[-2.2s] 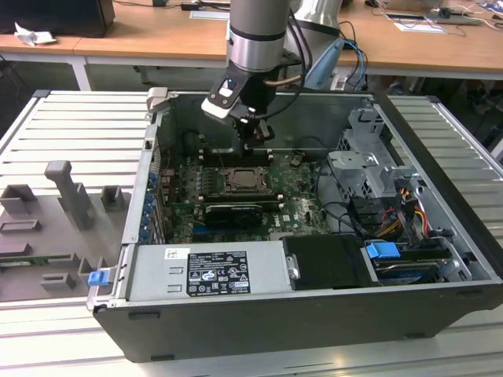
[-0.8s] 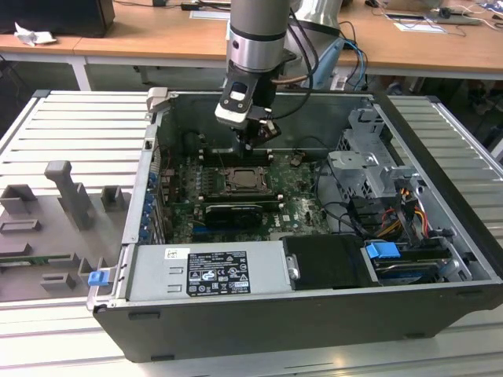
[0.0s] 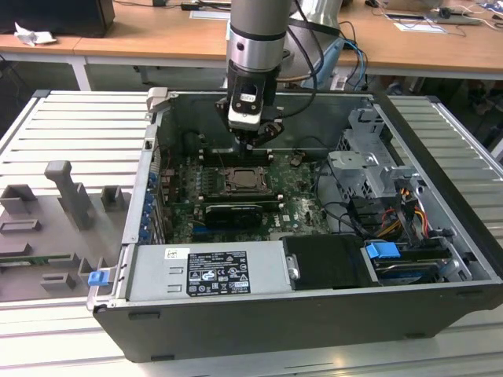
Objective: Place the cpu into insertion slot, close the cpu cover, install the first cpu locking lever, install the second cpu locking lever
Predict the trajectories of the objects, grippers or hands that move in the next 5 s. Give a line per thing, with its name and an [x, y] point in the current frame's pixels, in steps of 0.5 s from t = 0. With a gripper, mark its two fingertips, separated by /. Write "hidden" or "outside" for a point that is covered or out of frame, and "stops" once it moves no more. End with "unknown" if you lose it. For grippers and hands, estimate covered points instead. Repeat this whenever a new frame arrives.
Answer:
gripper: [245, 159]/[245, 158] [245, 159]/[245, 159] [245, 159]/[245, 159] [245, 159]/[245, 159] [246, 159]/[246, 159] [247, 160]/[247, 160] [248, 160]/[247, 160] [248, 160]/[248, 160] [231, 160]/[231, 160] [221, 160]/[221, 160] [211, 160]/[211, 160]

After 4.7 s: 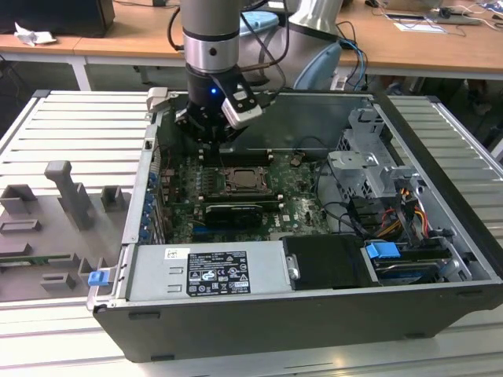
metal cpu locking lever: [221, 160] [221, 160] [222, 160] [223, 160] [227, 160] [237, 161] stops
gripper: [217, 160]/[217, 160] [210, 159]/[210, 159] [209, 153]/[209, 153] [214, 153]/[214, 153] [222, 153]/[222, 153] [223, 153]/[222, 153] [223, 153]/[222, 153] [226, 153]/[226, 153] [230, 156]/[230, 156] [235, 159]/[235, 159] [237, 158]/[237, 158]

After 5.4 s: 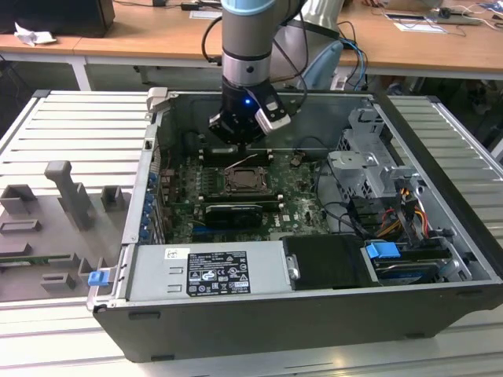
gripper: [241, 158]/[241, 158] [244, 158]/[244, 158] [247, 159]/[247, 159] [250, 161]/[250, 161] [251, 164]/[251, 164] [252, 166]/[252, 166] stops

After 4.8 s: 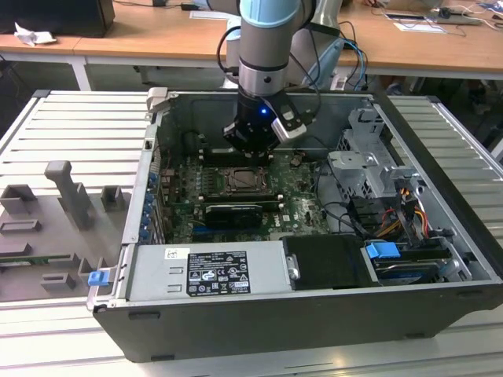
gripper: [254, 167]/[254, 167] [254, 169]/[254, 169] [255, 170]/[254, 170] [255, 170]/[255, 170] [255, 165]/[255, 165] [256, 161]/[256, 161] [257, 167]/[257, 167] [258, 171]/[257, 171] [258, 177]/[258, 177] [258, 181]/[258, 181] [256, 183]/[256, 183]

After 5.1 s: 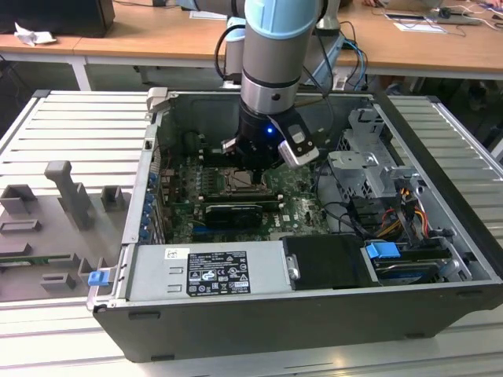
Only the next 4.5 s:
gripper: [255, 183]/[255, 183] [249, 186]/[248, 186] [236, 187]/[236, 188] [232, 190]/[232, 190] [230, 193]/[230, 193] [229, 195]/[228, 195] [228, 196]/[228, 196] [227, 197]/[227, 197] stops

